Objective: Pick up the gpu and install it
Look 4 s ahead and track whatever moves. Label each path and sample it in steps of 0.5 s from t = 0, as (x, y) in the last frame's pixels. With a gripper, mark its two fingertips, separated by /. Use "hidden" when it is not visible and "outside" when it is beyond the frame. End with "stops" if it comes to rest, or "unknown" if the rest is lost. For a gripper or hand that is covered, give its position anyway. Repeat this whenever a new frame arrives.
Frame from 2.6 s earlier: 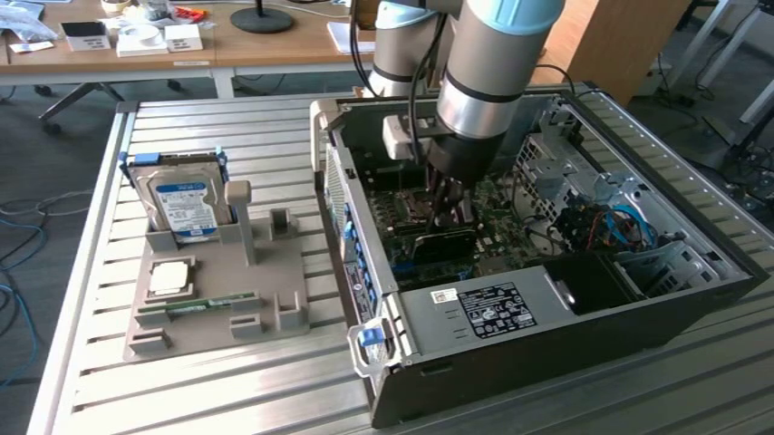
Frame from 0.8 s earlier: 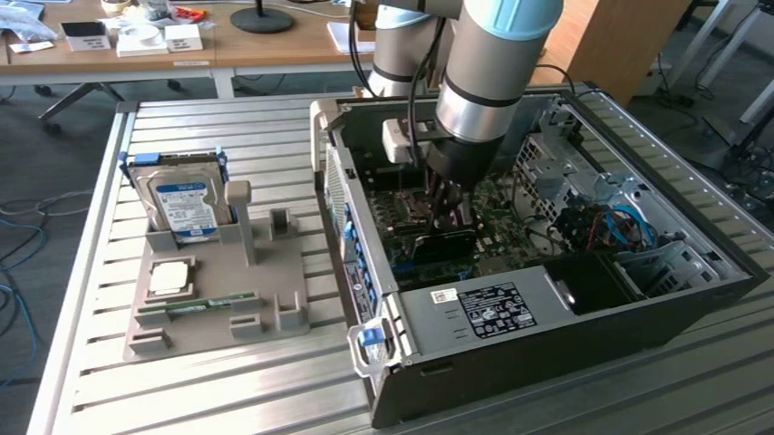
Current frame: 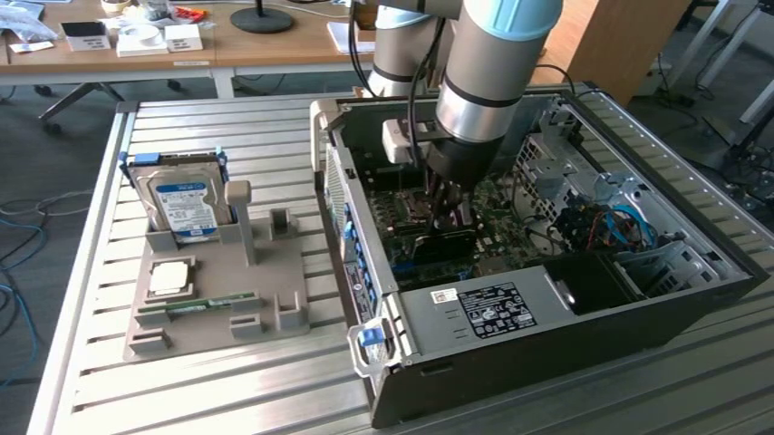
gripper: (437, 229)/(437, 229) (437, 229)/(437, 230) (437, 229)/(437, 230) (437, 229)/(437, 230) (437, 228)/(437, 228) (438, 222)/(439, 222) (440, 214)/(441, 215) (443, 206)/(443, 206) (445, 197)/(445, 198)

